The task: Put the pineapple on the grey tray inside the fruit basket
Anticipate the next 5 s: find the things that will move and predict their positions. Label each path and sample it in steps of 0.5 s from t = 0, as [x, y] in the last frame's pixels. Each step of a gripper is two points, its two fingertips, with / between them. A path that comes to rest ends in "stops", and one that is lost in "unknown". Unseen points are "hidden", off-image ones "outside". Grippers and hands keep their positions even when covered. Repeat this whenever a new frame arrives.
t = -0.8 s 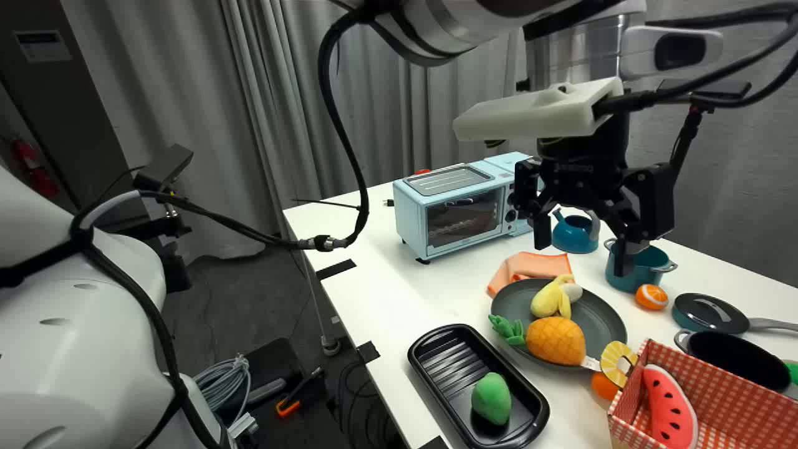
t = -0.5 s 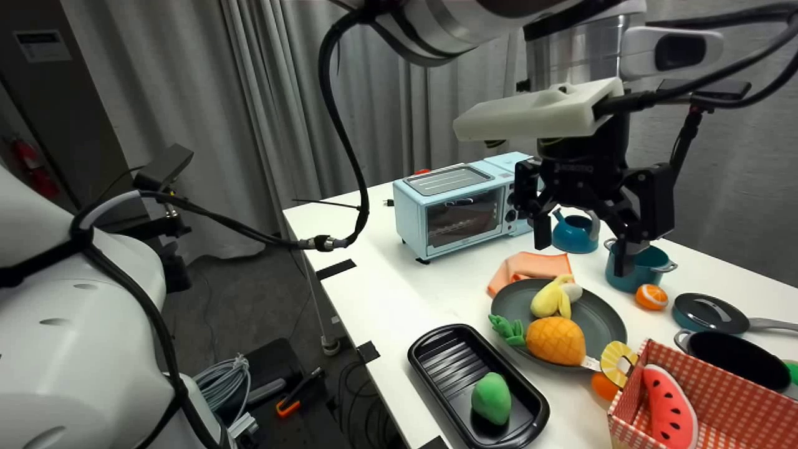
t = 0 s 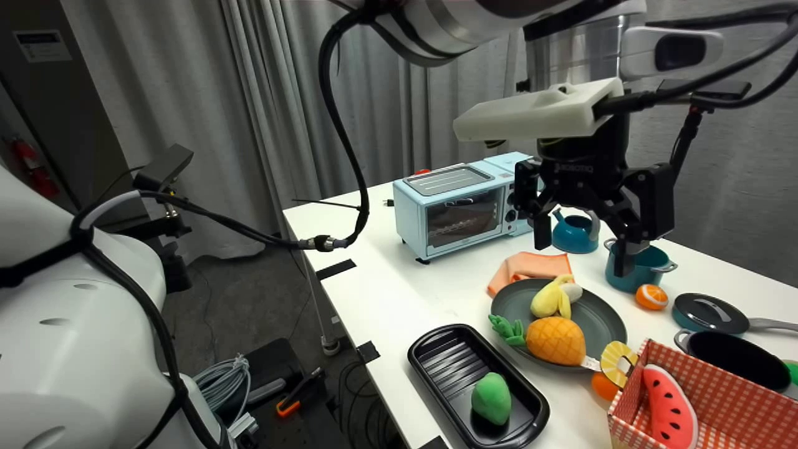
plush pineapple: [546, 339] [546, 339] [546, 339] [546, 339] [546, 339] [549, 342] [567, 324] [589, 300] [646, 292] [722, 292] [751, 317]
gripper: [625, 273]/[549, 250] [612, 266]/[542, 245] [591, 258]/[538, 237] [580, 287]/[535, 265] [573, 321]/[530, 299] [585, 347]/[537, 327] [579, 351]/[551, 339] [595, 316]/[584, 311] [658, 256]/[646, 251] [749, 274]/[733, 267] outside/[762, 320]

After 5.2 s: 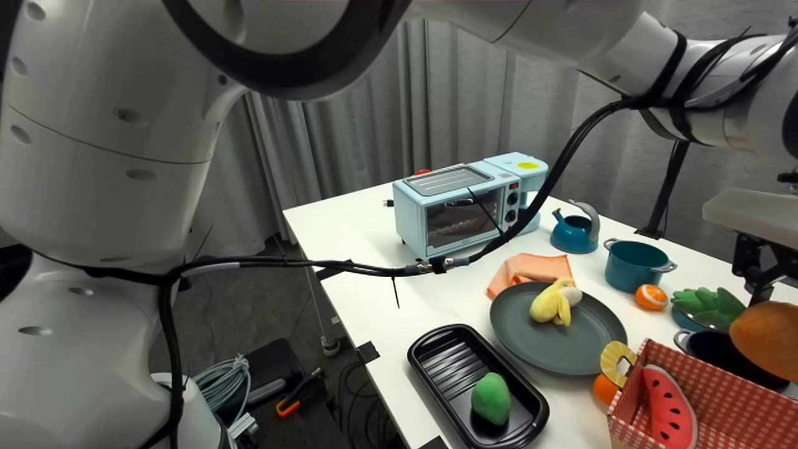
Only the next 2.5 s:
plush pineapple: [753, 332] [707, 421] [693, 418] stops
gripper: outside/[762, 317] outside/[779, 298] outside stops

